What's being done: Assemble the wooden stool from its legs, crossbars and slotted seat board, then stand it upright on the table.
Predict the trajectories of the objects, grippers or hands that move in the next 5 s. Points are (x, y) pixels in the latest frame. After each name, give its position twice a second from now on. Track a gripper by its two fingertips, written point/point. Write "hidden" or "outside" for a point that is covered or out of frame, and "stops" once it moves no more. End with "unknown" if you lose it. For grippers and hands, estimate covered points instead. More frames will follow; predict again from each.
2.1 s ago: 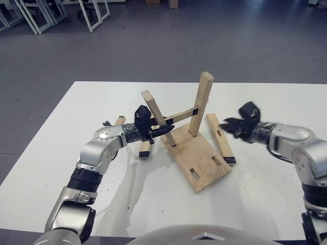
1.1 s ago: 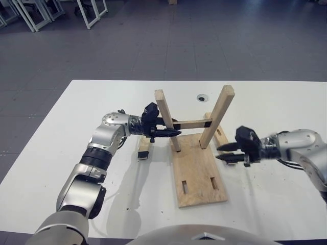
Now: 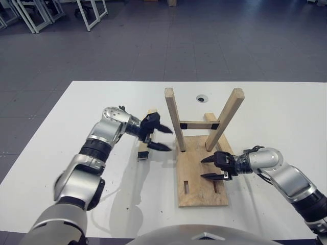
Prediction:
wooden leg: (176, 120) (176, 120) (176, 120) (174, 119) (171, 118) (171, 118) (172, 118) (175, 115) (178, 113) (173, 116) (162, 123)
wooden leg: (225, 119) (225, 119) (225, 119) (223, 116) (217, 111) (218, 111) (218, 112) (222, 114) (225, 116) (220, 115) (208, 114)
short wooden crossbar: (199, 125) (199, 125) (199, 125) (198, 124) (194, 120) (194, 120) (195, 120) (198, 120) (200, 120) (195, 121) (186, 124)
short wooden crossbar: hidden hidden hidden hidden (115, 129) (115, 129) (115, 129) (116, 129) (121, 123) (133, 93) (157, 37)
left gripper: (173, 133)/(172, 150) (179, 98)/(185, 107) (186, 63)/(198, 63) (186, 42)/(208, 42) (169, 17)/(197, 16) (98, 95)/(116, 90) (100, 138)/(117, 137) (108, 136)/(121, 137) (112, 131)/(123, 131) (123, 103)/(134, 104) (144, 52)/(157, 56)
right gripper: (200, 176)/(200, 162) (198, 169)/(199, 156) (195, 162)/(198, 150) (192, 157)/(195, 145) (193, 154)/(197, 142) (223, 168)/(228, 156) (232, 182)/(236, 170) (219, 169)/(222, 156) (208, 157)/(215, 146) (205, 129)/(213, 121) (202, 72)/(212, 69)

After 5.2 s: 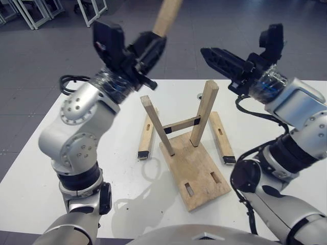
short wooden crossbar: (167, 15) (197, 41) (228, 67) (249, 92) (230, 112) (228, 117) (237, 122) (247, 128) (254, 133) stops
wooden leg: (222, 138) (222, 138) (222, 138) (222, 138) (222, 138) (224, 137) (231, 139) (240, 145) (248, 150) stops
left gripper: (152, 32)/(166, 36) (129, 31)/(145, 31) (107, 30)/(125, 25) (91, 35)/(111, 28) (101, 68)/(119, 63) (108, 77)/(125, 72) (113, 88)/(130, 84) (115, 93)/(132, 88) stops
right gripper: (201, 50)/(211, 48) (219, 58)/(230, 57) (237, 66)/(249, 66) (248, 78)/(260, 78) (227, 101)/(237, 101) (225, 107)/(235, 106) (235, 113)/(245, 112) (248, 108)/(262, 108) (264, 83)/(283, 83) (274, 47)/(292, 48) (276, 61)/(299, 62)

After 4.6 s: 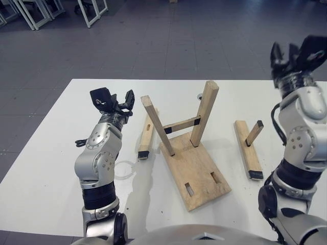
short wooden crossbar: (254, 133) (254, 133) (253, 133) (252, 133) (278, 103) (282, 73) (232, 91) (208, 116) (203, 114) (197, 121) (194, 135)
wooden leg: (248, 150) (248, 150) (247, 150) (246, 149) (258, 117) (241, 88) (188, 113) (172, 142) (172, 140) (166, 140) (160, 146)
left gripper: (116, 93)/(132, 90) (115, 93)/(131, 89) (115, 101)/(131, 96) (117, 107)/(133, 102) (119, 120)/(132, 117) (139, 133)/(151, 133) (171, 133)/(183, 134) (173, 131)/(183, 134) (176, 132)/(185, 135) (173, 135)/(183, 142) (171, 142)/(181, 154)
right gripper: (275, 42)/(292, 44) (276, 66)/(300, 67) (254, 134)/(280, 134) (240, 165)/(260, 164) (252, 132)/(266, 133) (246, 116)/(257, 116) (211, 150)/(218, 142) (195, 170)/(198, 157) (192, 164)/(193, 151) (202, 179)/(203, 161) (209, 201)/(210, 177)

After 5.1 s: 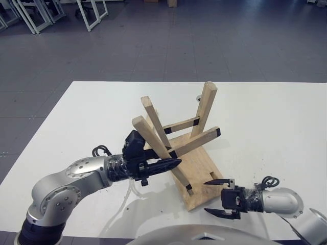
slotted wooden seat board: (194, 170) (190, 158) (190, 158) (189, 158) (193, 156) (196, 152) (196, 150) (193, 149) stops
wooden leg: (158, 126) (161, 113) (161, 113) (161, 112) (167, 110) (174, 104) (177, 101) (173, 101) stops
wooden leg: (204, 113) (204, 106) (204, 106) (205, 106) (211, 106) (217, 104) (220, 103) stops
short wooden crossbar: (182, 125) (183, 114) (183, 114) (183, 114) (189, 113) (195, 109) (197, 107) stops
short wooden crossbar: (195, 143) (194, 145) (194, 141) (190, 141) (198, 149) (203, 154) (203, 152) (202, 151) stops
wooden leg: (162, 153) (163, 153) (163, 149) (160, 149) (165, 151) (171, 152) (171, 148) (170, 148) stops
left gripper: (172, 149)/(182, 160) (173, 149)/(181, 162) (174, 145)/(182, 157) (171, 144)/(178, 157) (179, 148)/(182, 162) (185, 150)/(187, 164) (181, 150)/(182, 164) (165, 158)/(168, 173) (153, 138)/(167, 157) (136, 141)/(153, 141) (134, 145)/(148, 145)
right gripper: (204, 209)/(203, 184) (192, 191)/(194, 169) (200, 183)/(204, 160) (201, 182)/(206, 160) (208, 186)/(213, 165) (224, 172)/(234, 156) (213, 158)/(225, 144) (206, 158)/(216, 144) (205, 158)/(217, 145) (212, 151)/(225, 139) (229, 134)/(247, 129)

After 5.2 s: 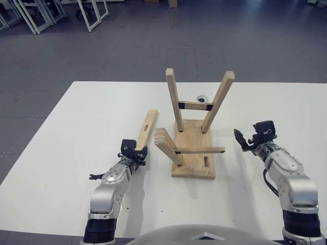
slotted wooden seat board: (193, 149) (193, 149) (193, 149) (193, 149) (193, 149) (193, 149) (193, 149) (193, 149) (191, 146) (189, 142) (193, 139)
wooden leg: (174, 100) (175, 99) (175, 99) (175, 99) (175, 99) (175, 99) (175, 99) (175, 99) (174, 97) (175, 93) (184, 89)
wooden leg: (218, 102) (219, 101) (219, 101) (219, 101) (219, 101) (219, 101) (219, 101) (218, 101) (217, 100) (216, 97) (224, 96)
short wooden crossbar: (196, 106) (196, 105) (196, 105) (196, 105) (196, 105) (196, 105) (196, 105) (196, 105) (195, 104) (194, 100) (203, 97)
short wooden crossbar: (200, 151) (200, 151) (200, 151) (200, 151) (200, 151) (200, 151) (200, 151) (200, 151) (197, 148) (193, 141) (193, 134)
wooden leg: (168, 146) (168, 146) (168, 146) (168, 146) (168, 146) (168, 146) (168, 146) (168, 146) (165, 143) (161, 134) (164, 125)
wooden leg: (145, 134) (120, 79) (163, 44) (205, 50) (208, 51) (232, 54) (261, 111) (253, 146) (239, 146) (226, 140) (221, 136)
left gripper: (134, 146)/(147, 146) (115, 109)/(123, 105) (138, 90)/(148, 88) (167, 99)/(177, 100) (169, 99)/(179, 101) (155, 88)/(167, 87) (142, 93)/(153, 90) (137, 95)/(148, 92) (141, 98)/(152, 96) (138, 94)/(149, 91) (135, 71)/(150, 67)
right gripper: (235, 129)/(254, 125) (224, 93)/(234, 93) (197, 66)/(198, 65) (182, 54)/(181, 68) (184, 52)/(182, 60) (208, 55)/(206, 61) (234, 120)/(234, 112) (226, 156)/(226, 142) (215, 156)/(216, 142) (204, 151)/(207, 137) (201, 146)/(209, 132)

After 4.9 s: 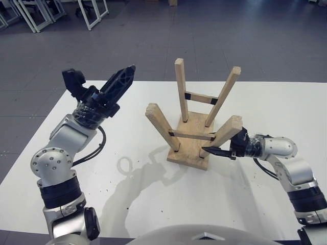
slotted wooden seat board: (192, 140) (195, 134) (195, 134) (195, 134) (193, 131) (194, 131) (192, 134) (186, 133) (182, 130) stops
wooden leg: (182, 90) (192, 84) (192, 84) (192, 85) (190, 82) (192, 83) (186, 85) (174, 86) (167, 84) stops
wooden leg: (223, 96) (230, 94) (230, 94) (229, 94) (226, 92) (228, 93) (223, 93) (213, 90) (205, 87) stops
short wooden crossbar: (201, 98) (209, 94) (209, 94) (208, 94) (207, 91) (208, 91) (203, 93) (193, 93) (186, 90) stops
short wooden crossbar: (193, 135) (194, 127) (193, 127) (192, 127) (189, 124) (192, 125) (192, 129) (187, 130) (185, 127) (185, 124) (185, 124)
wooden leg: (163, 127) (169, 117) (166, 116) (163, 117) (163, 112) (166, 112) (165, 118) (160, 121) (157, 120) (157, 118) (157, 117)
wooden leg: (222, 137) (220, 131) (219, 130) (216, 131) (213, 127) (216, 128) (217, 130) (214, 129) (211, 124) (210, 121) (211, 121)
left gripper: (123, 70)/(135, 65) (182, 72)/(209, 75) (203, 75)/(224, 76) (191, 113)/(206, 114) (164, 43)/(189, 41) (131, 95)/(147, 96) (171, 147)/(179, 157) (161, 155)/(168, 167) (161, 156)/(168, 167) (162, 154)/(170, 164) (161, 151)/(170, 161)
right gripper: (201, 148)/(209, 134) (200, 140)/(212, 128) (200, 139)/(211, 127) (198, 140)/(204, 128) (196, 137)/(202, 125) (198, 137)/(204, 126) (199, 141)/(204, 129) (196, 141)/(198, 128) (193, 137)/(195, 122) (202, 138)/(203, 118) (216, 144)/(217, 118)

